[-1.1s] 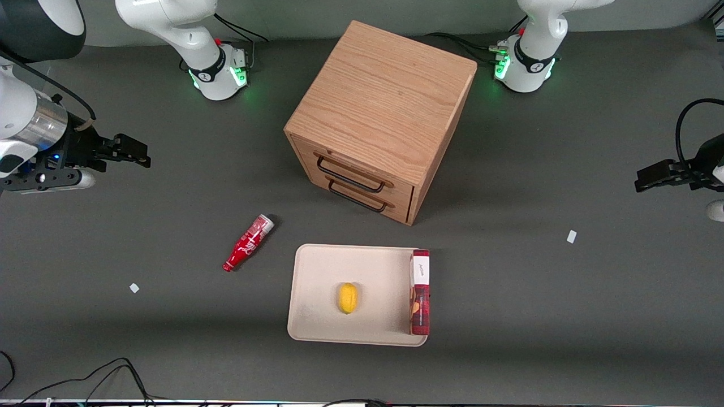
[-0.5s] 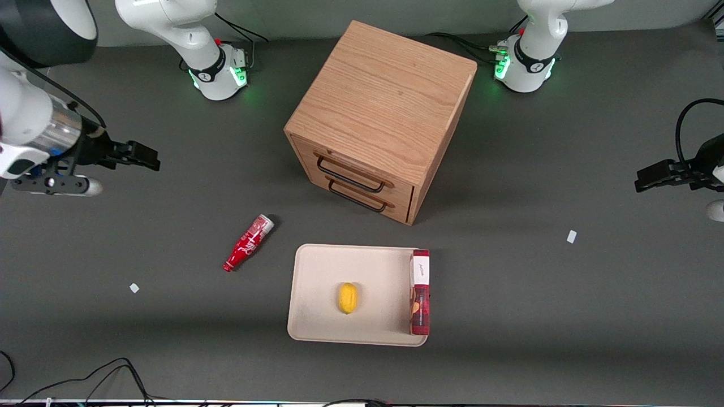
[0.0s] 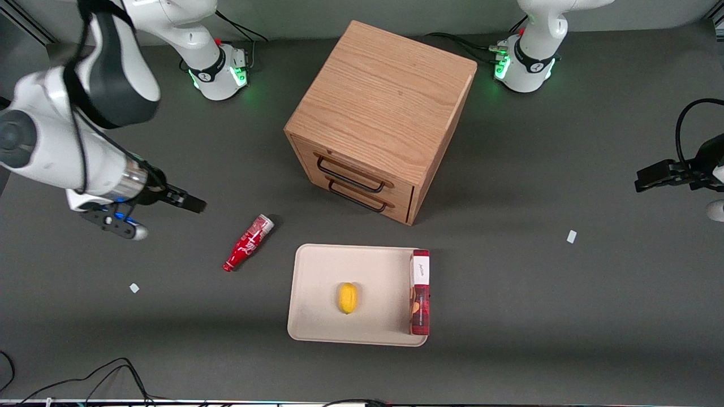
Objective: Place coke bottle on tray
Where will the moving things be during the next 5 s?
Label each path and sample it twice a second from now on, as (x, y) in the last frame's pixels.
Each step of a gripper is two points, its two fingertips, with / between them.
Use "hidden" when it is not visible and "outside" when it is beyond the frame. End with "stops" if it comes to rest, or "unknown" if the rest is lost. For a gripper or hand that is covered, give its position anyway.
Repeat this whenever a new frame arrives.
red coke bottle: (249, 242) (249, 242) (249, 242) (249, 242) (249, 242) (249, 242) (249, 242) (244, 241) (219, 230) (179, 206) (186, 220)
gripper: (172, 193)/(204, 207) (225, 205)/(249, 221) (237, 215)/(258, 232) (246, 222)/(266, 238) (248, 226)/(268, 242) (248, 227)/(268, 243) (254, 233)/(265, 241) (253, 233)/(264, 242) (223, 217)/(236, 227) (177, 186)/(195, 195) (174, 199)/(193, 208)

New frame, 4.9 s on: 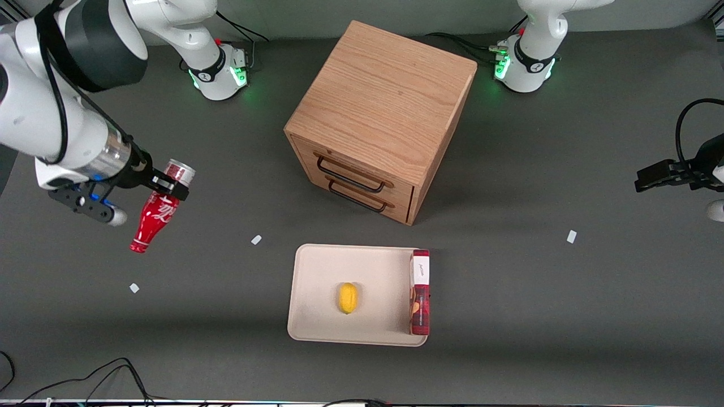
red coke bottle: (162, 205) (248, 260) (295, 293) (300, 293) (304, 293) (310, 292) (315, 292) (325, 292) (331, 292) stops
gripper: (166, 187)/(185, 196) (244, 241)/(263, 246) (290, 278)/(307, 281) (296, 278)/(313, 280) (297, 280)/(314, 280) (288, 282)/(319, 283) (270, 269)/(305, 271) (230, 234)/(267, 239) (172, 180)/(211, 184) (129, 139)/(169, 141) (114, 132)/(152, 132)

